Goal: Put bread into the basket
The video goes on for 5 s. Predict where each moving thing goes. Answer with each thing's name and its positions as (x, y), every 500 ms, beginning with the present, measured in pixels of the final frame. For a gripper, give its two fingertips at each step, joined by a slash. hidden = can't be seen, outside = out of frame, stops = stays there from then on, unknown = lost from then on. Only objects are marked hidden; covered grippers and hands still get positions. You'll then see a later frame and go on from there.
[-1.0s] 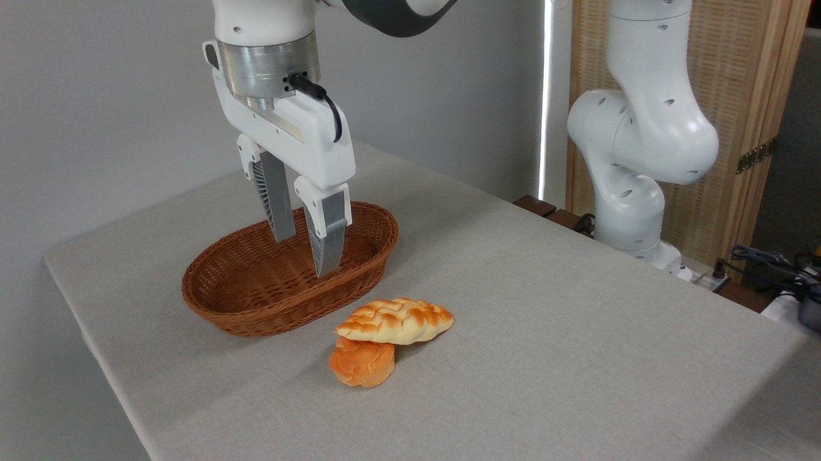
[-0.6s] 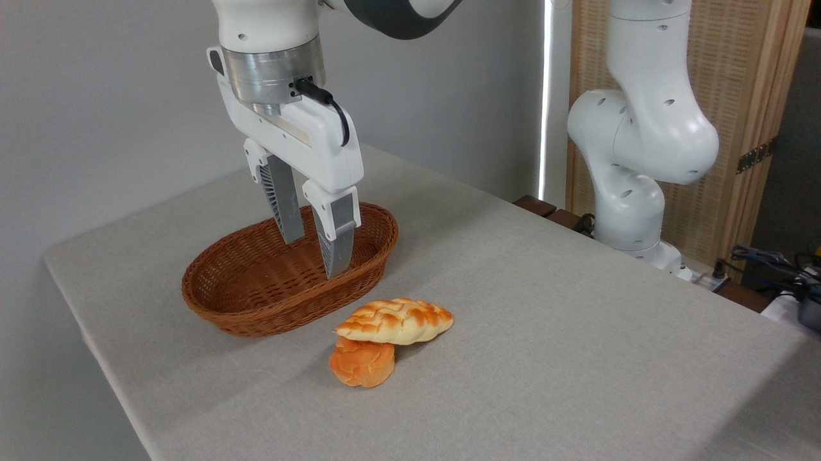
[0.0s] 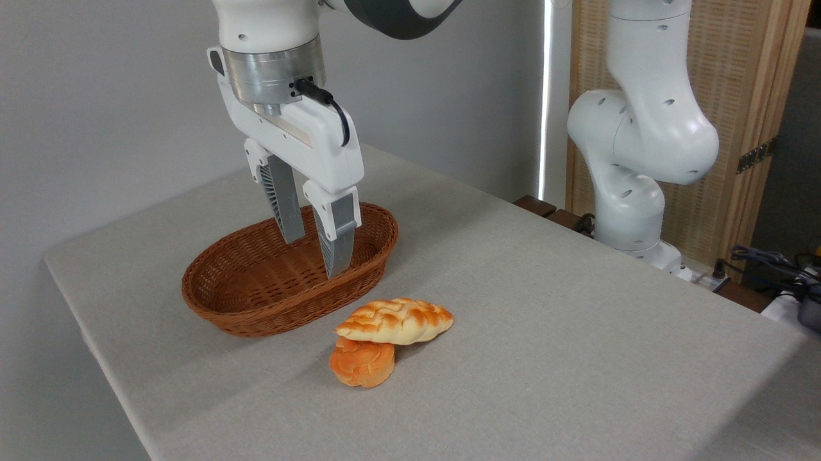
robot gripper: (294, 241)/(336, 274) (298, 241)/(340, 274) (301, 242)/(345, 274) (301, 242)/(345, 274) (303, 243)/(345, 275) (304, 245)/(346, 278) (319, 246)/(361, 279) (341, 273)/(381, 305) (349, 293)/(386, 326) (358, 315)/(392, 346) (356, 321)/(386, 353)

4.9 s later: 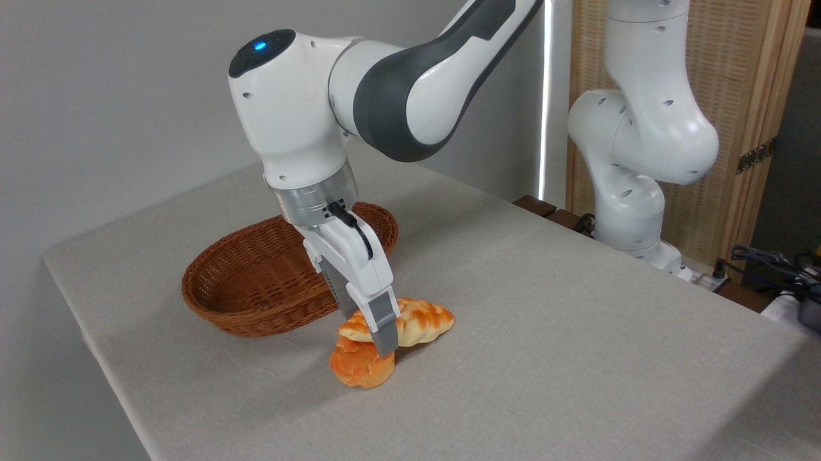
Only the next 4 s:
long braided bread: (396, 323) (398, 323) (391, 319) (391, 307) (360, 252) (321, 215) (309, 243) (299, 268) (290, 293)
robot gripper: (355, 321)/(387, 353) (357, 321)/(382, 350) (349, 310)/(376, 339) (351, 291)/(376, 319) (322, 233)/(346, 261) (289, 193)/(304, 218) (284, 217)/(291, 240) (258, 231)/(279, 260) (232, 245)/(267, 280)

